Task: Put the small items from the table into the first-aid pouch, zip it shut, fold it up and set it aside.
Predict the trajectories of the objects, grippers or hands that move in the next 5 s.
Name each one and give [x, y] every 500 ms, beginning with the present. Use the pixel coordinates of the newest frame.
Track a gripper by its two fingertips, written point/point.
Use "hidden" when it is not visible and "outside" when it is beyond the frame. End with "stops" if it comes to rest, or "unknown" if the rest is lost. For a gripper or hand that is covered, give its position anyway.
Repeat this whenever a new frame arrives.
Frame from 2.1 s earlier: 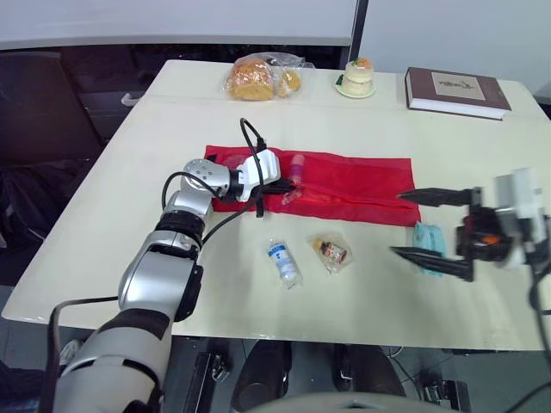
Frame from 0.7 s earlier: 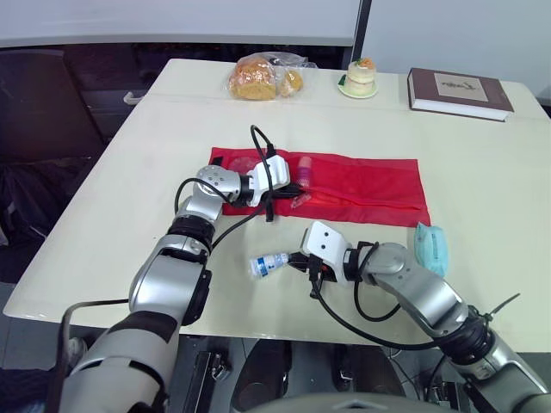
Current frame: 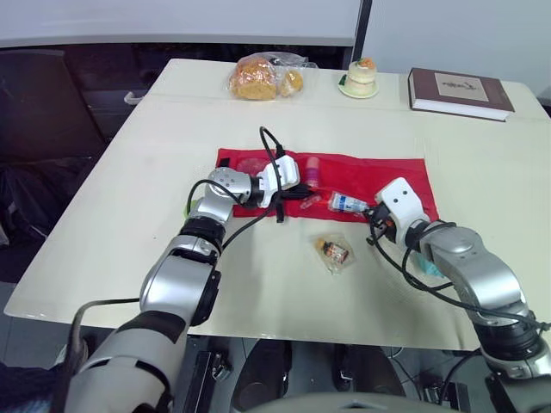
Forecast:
red first-aid pouch: [325, 187] [340, 189] [342, 190] [345, 191] [346, 192] [345, 192] [344, 192] [340, 190] [335, 189] [331, 187] [331, 187]
white bottle with blue label: [350, 204] [354, 200] [352, 196] [351, 193] [349, 190] [347, 189] [341, 178] [336, 174] [333, 172] stops
green donut zipper charm: [200, 212] [216, 214] [219, 218] [223, 221] [224, 223] [224, 223] [223, 223] hidden hidden [211, 213] [211, 213]
left gripper: [313, 189]/[313, 194] [331, 188]/[331, 192] [334, 190]/[334, 194] [337, 192]/[337, 196] [338, 194]/[338, 197] [338, 195]/[338, 199] [337, 195]/[337, 198] [331, 191]/[331, 195] [325, 187]/[325, 191] [319, 184]/[319, 188] [319, 185]/[319, 188]
right gripper: [366, 206]/[363, 213] [367, 201]/[363, 206] [366, 200]/[356, 209] [366, 199]/[348, 211] [364, 199]/[347, 210] [361, 198]/[355, 203] [344, 189]/[341, 192] [395, 188]/[388, 206] [463, 191]/[453, 226] [517, 197]/[509, 246] [481, 211]/[472, 261]

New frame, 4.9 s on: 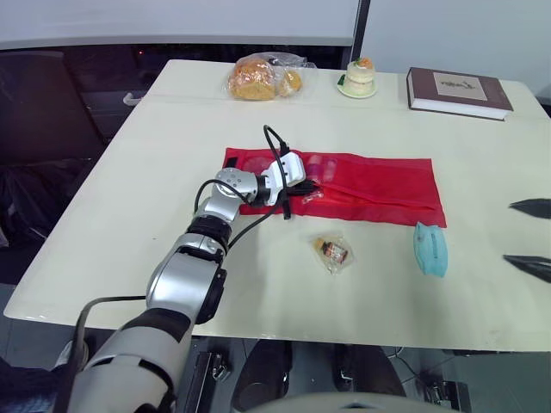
red first-aid pouch: [331, 187] [331, 187] [333, 187] [338, 187] [343, 188] [345, 191] [346, 193] [346, 193] [345, 193] [341, 192] [337, 190]
white bottle with blue label: [330, 170] [330, 170] [332, 170] [336, 171] [340, 173] [342, 177] [342, 178] [342, 179] [341, 179] [337, 177] [333, 174]
small brown bottle in clear wrapper: [331, 252] [331, 252] [331, 248] [341, 232] [357, 208] [361, 200] [359, 186] [358, 184] [357, 181] [352, 175] [348, 174]
green donut zipper charm: [211, 213] [211, 213] [212, 213] [216, 213] [220, 216] [223, 220] [223, 225] [222, 225] [222, 225] [219, 225] [214, 221]
left gripper: [319, 185]/[319, 188] [319, 185]/[319, 188] [322, 186]/[322, 189] [328, 186]/[328, 190] [335, 190]/[335, 193] [339, 197]/[339, 200] [340, 200]/[340, 203] [339, 200]/[339, 203] [339, 200]/[339, 203] [333, 197]/[333, 200] [325, 192]/[325, 195]
right gripper: [509, 205]/[502, 256] [369, 237]/[354, 277] [350, 242]/[339, 263] [350, 232]/[342, 243] [362, 212]/[355, 217] [364, 200]/[357, 205] [365, 192]/[356, 197] [371, 202]/[356, 209] [364, 197]/[359, 200] [376, 196]/[371, 199] [453, 222]/[447, 235]

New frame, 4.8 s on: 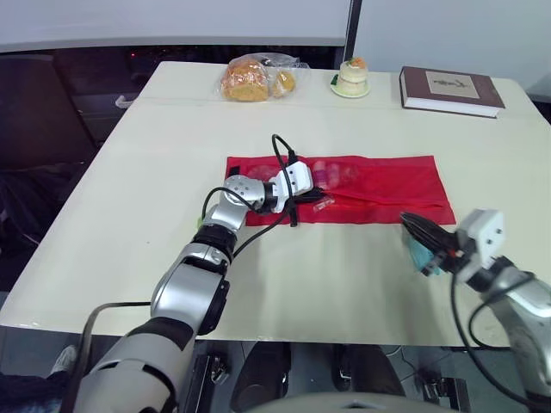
red first-aid pouch: [337, 190] [337, 190] [323, 187] [307, 187] [304, 188] [306, 188] [307, 187] stops
white bottle with blue label: [333, 175] [332, 174] [319, 171] [305, 172] [302, 173] [304, 173] [306, 172] stops
small brown bottle in clear wrapper: [349, 174] [348, 173] [335, 171] [321, 171] [319, 172] hidden hidden [323, 170] stops
green donut zipper charm: [214, 223] [213, 219] [201, 211] [185, 211] [181, 212] [183, 213] stops
left gripper: [325, 193]/[325, 196] [324, 191]/[324, 194] [309, 185]/[309, 188] [294, 187]/[294, 191] [305, 170]/[308, 196] [345, 168]/[351, 204] [366, 180]/[369, 209] [368, 186]/[368, 209] [370, 190]/[370, 202] [371, 193]/[371, 197] [373, 192]/[373, 196]
right gripper: [405, 213]/[400, 215] [527, 236]/[517, 265] [549, 242]/[532, 279] [549, 237]/[525, 276] [549, 231]/[512, 264] [526, 234]/[482, 260] [499, 230]/[455, 258] [480, 217]/[436, 251] [470, 237]/[429, 259] [459, 253]/[425, 263] [439, 248]/[428, 252]

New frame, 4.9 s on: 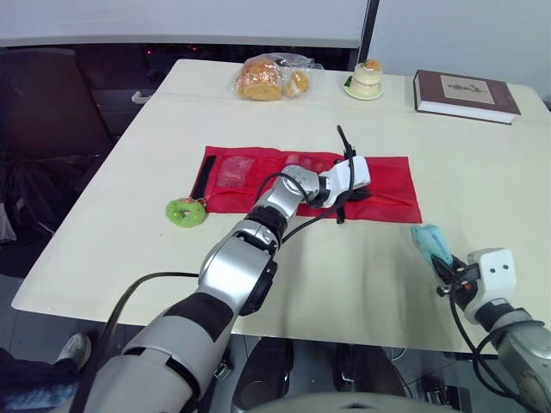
red first-aid pouch: [308, 185] [313, 187] [317, 189] [326, 195] [331, 196] [329, 196] [333, 197] [365, 205] [392, 210] [406, 213] [408, 214]
white bottle with blue label: [307, 170] [312, 172] [316, 174] [325, 178] [329, 179] hidden [325, 181] [360, 189] [387, 194] [400, 196] [402, 197]
small brown bottle in clear wrapper: [323, 170] hidden hidden hidden [346, 180] hidden [342, 182] [375, 189] [402, 194] [417, 196] [418, 197]
folded blue face mask: [433, 250] [415, 233] [398, 216] [402, 195] [406, 193] [401, 192] [401, 193] [439, 200] [467, 205] [482, 208] [483, 209]
green donut zipper charm: [186, 213] [189, 214] [192, 215] [199, 216] [203, 217] [198, 220] [200, 222] [233, 227] [261, 233] [276, 237] [277, 237]
left gripper: [371, 192]/[371, 195] [379, 193]/[379, 197] [387, 194]/[387, 198] [396, 199]/[396, 203] [401, 202]/[401, 206] [384, 194]/[384, 221] [310, 190]/[308, 231] [282, 198]/[283, 244] [274, 192]/[281, 234] [277, 189]/[282, 213] [295, 194]/[292, 199]
right gripper: [443, 251]/[431, 256] [424, 233]/[413, 237] [404, 215]/[395, 219] [405, 200]/[393, 205] [437, 216]/[414, 225] [472, 227]/[438, 235] [451, 223]/[421, 228] [476, 231]/[468, 235] [520, 233]/[495, 245] [521, 216]/[484, 241] [470, 189]/[441, 228]

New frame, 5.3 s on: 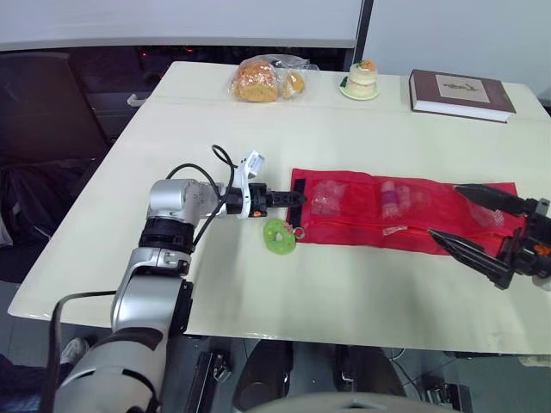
red first-aid pouch: [410, 215] [408, 214] [411, 214] [418, 212] [418, 212] [405, 211] [388, 210] [372, 209] [360, 207] [352, 206] [353, 206]
white bottle with blue label: [404, 198] [404, 198] hidden [411, 195] [411, 195] [400, 195] [386, 194] [372, 193] [360, 192] [352, 191] [353, 191]
small brown bottle in clear wrapper: [420, 198] [419, 198] hidden [426, 196] [426, 196] [415, 195] [402, 195] [388, 194] [377, 192] [369, 191] [370, 191]
folded blue face mask: [486, 211] [486, 211] hidden [492, 210] [492, 210] [481, 208] [467, 205] [453, 202] [441, 200] [432, 199] [433, 199]
green donut zipper charm: [279, 237] [283, 243] [287, 244] [293, 239] [294, 236] [353, 233] [427, 230] [500, 226] [502, 228] stops
left gripper: [307, 198]/[304, 201] [312, 203]/[309, 206] [311, 204]/[308, 207] [318, 199]/[315, 203] [319, 199]/[317, 202] [306, 201]/[304, 204] [290, 204]/[287, 207] [274, 207]/[271, 210] [262, 206]/[260, 209] [257, 203]/[255, 210] [279, 193]/[277, 216]
right gripper: [454, 187]/[428, 230] [437, 190]/[412, 234] [372, 199]/[356, 246] [302, 230]/[296, 273] [293, 232]/[285, 263] [353, 231]/[346, 254] [430, 230]/[424, 245] [508, 228]/[502, 237] [518, 237]/[494, 238] [522, 244]/[486, 239] [496, 240]/[474, 235]

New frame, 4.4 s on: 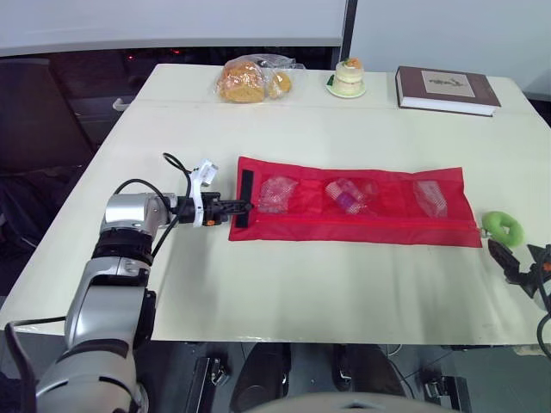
red first-aid pouch: [351, 206] [353, 206] [354, 206] [352, 206] [342, 203] [360, 203] [370, 206] [362, 208] [358, 210] [360, 211] [362, 213]
folded blue face mask: [431, 199] [432, 199] [433, 199] [432, 198] [420, 194] [436, 194] hidden hidden hidden hidden hidden
green donut zipper charm: [503, 229] [504, 230] [506, 230] [505, 231] [488, 222] hidden hidden hidden [353, 198] [353, 209] [353, 219]
left gripper: [253, 206]/[251, 208] [275, 195]/[273, 215] [296, 184]/[295, 221] [305, 180]/[304, 224] [305, 180]/[304, 224] [306, 179]/[305, 223] [303, 173]/[305, 216] [297, 166]/[303, 206] [294, 170]/[301, 202] [298, 192]/[300, 210] [301, 213]/[298, 217]
right gripper: [527, 244]/[488, 239] [501, 241]/[476, 236] [476, 237]/[464, 233] [465, 227]/[461, 224] [451, 220]/[446, 216] [469, 219]/[465, 216] [457, 217]/[449, 225] [411, 211]/[397, 238] [388, 202]/[369, 242] [400, 190]/[380, 233] [411, 177]/[390, 225]

